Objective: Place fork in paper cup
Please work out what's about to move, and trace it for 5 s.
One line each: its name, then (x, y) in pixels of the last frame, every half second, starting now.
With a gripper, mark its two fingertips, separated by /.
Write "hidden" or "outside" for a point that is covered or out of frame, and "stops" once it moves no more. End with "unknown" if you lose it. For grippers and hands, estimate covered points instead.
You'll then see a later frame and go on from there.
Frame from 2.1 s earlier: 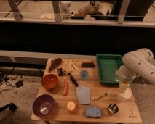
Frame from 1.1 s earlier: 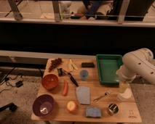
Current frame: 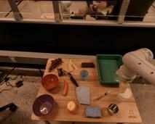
robot's right gripper: (121, 91)/(117, 73) (121, 91)/(117, 73) (121, 91)/(117, 73) (118, 92)/(114, 73) (113, 92)/(106, 74) (110, 94)/(100, 77) (110, 95)/(99, 78) (110, 95)/(99, 78) (109, 95)/(98, 79) (107, 98)/(96, 82) (107, 99)/(96, 85)

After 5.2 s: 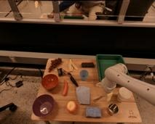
robot's right gripper: (107, 100)/(97, 85) (106, 100)/(96, 86) (105, 101)/(95, 86) (105, 101)/(95, 87) (108, 100)/(98, 86) (108, 100)/(99, 86) (108, 100)/(99, 86) (108, 100)/(98, 87) (105, 98)/(99, 90) stops

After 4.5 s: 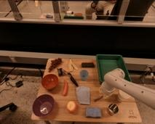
metal fork: (102, 96) (102, 96) (102, 96) (102, 96) (102, 96) (101, 95) (101, 94) (102, 92) (103, 90) (106, 88) (110, 88)
robot's right gripper: (105, 98)/(99, 90) (105, 98)/(99, 90) (104, 97)/(100, 91) (102, 95)/(101, 93) (102, 95)/(101, 93) (102, 94)/(101, 92) (102, 93)/(101, 91) (104, 91)/(102, 89) (104, 89)/(103, 87) (108, 85)/(107, 83) (112, 83)/(111, 81)

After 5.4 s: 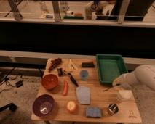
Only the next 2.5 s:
metal fork: (112, 87) (116, 87) (121, 88) stops
robot's right gripper: (115, 86)/(114, 84) (121, 87)/(120, 85) (123, 87)/(122, 84) (125, 85)/(124, 83) (124, 86)/(123, 84) (122, 88)/(121, 85)

